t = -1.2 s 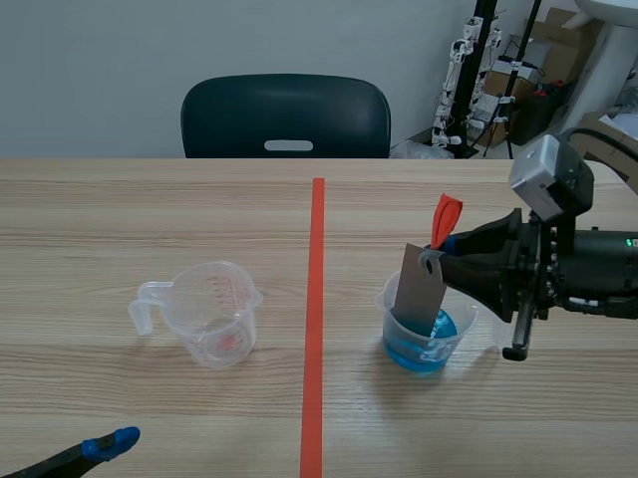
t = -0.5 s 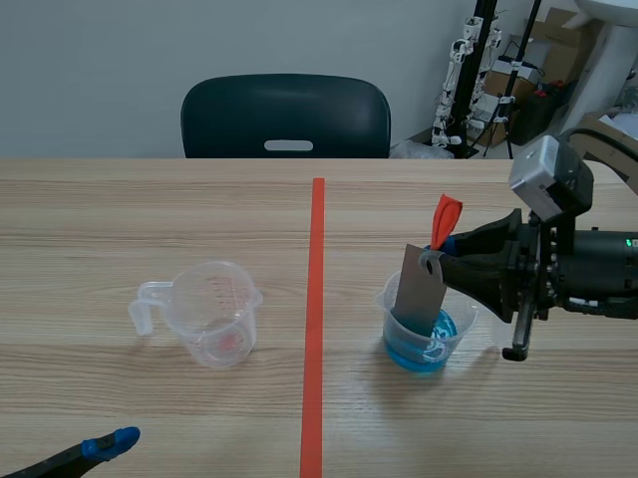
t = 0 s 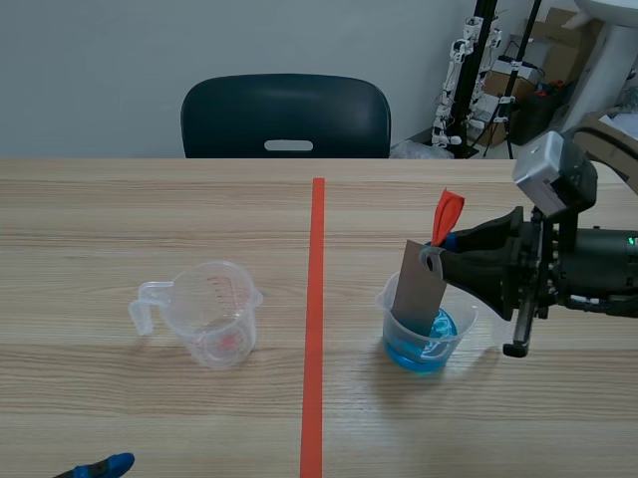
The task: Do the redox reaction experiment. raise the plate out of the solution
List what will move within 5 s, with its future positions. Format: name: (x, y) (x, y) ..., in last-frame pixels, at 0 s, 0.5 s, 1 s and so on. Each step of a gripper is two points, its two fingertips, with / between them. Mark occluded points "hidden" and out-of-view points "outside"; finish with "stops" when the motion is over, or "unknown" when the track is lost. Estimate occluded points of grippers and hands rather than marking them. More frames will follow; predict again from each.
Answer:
metal plate with red strap: (419, 289) (438, 259) (455, 216) (495, 174) (537, 132) (548, 128) (542, 138) (543, 140) (543, 145) stops
robot's left gripper: outside outside outside (157, 227)/(157, 227) (271, 225)/(271, 225) (328, 228)/(328, 228) (342, 253)/(342, 253) (352, 268)/(352, 268) (352, 262)/(352, 262) stops
robot's right gripper: (433, 248)/(434, 246) (456, 210)/(457, 209) (486, 146)/(486, 144) (557, 67)/(558, 66) (596, 29)/(596, 28) (588, 50)/(589, 48) (589, 46)/(589, 45) (588, 53)/(588, 52) stops

